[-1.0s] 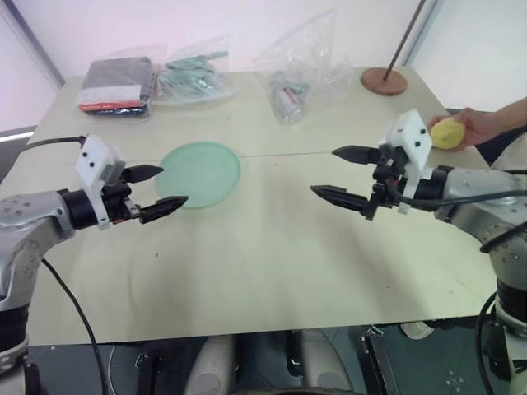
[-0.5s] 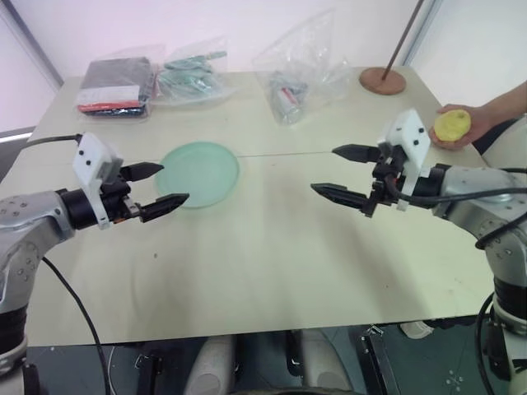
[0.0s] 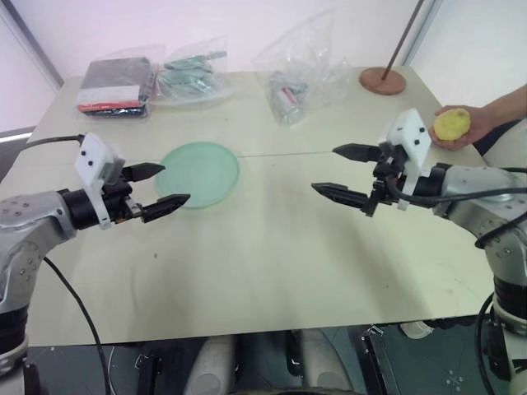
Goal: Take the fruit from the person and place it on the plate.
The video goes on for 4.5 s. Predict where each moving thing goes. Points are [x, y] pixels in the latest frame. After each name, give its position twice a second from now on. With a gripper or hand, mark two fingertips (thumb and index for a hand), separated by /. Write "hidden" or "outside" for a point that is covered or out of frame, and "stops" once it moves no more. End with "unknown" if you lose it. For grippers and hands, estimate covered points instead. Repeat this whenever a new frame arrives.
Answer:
yellow pear: [452, 124] [345, 88] [185, 43] [166, 53] [168, 58] [170, 63] [176, 99] [207, 160] [213, 164] [211, 166]
left gripper: [166, 167]/[191, 195] [163, 161]/[189, 187] [152, 130]/[183, 144] [146, 92]/[179, 92] [151, 78]/[184, 81] [157, 65]/[190, 70] [167, 105]/[193, 113] [203, 161]/[218, 172] [205, 165]/[225, 180] [192, 144]/[216, 158]
right gripper: [332, 150]/[311, 184] [331, 151]/[311, 186] [331, 149]/[310, 184] [328, 147]/[307, 183] [328, 147]/[306, 183] [328, 147]/[306, 183] [321, 148]/[299, 182] [291, 146]/[269, 181] [287, 148]/[264, 182] [286, 149]/[263, 184]
human hand: [436, 113]/[431, 132] [327, 70]/[332, 86] [160, 13]/[174, 24] [137, 24]/[154, 30] [139, 31]/[153, 32] [140, 38]/[153, 35] [236, 49]/[231, 30] outside outside outside

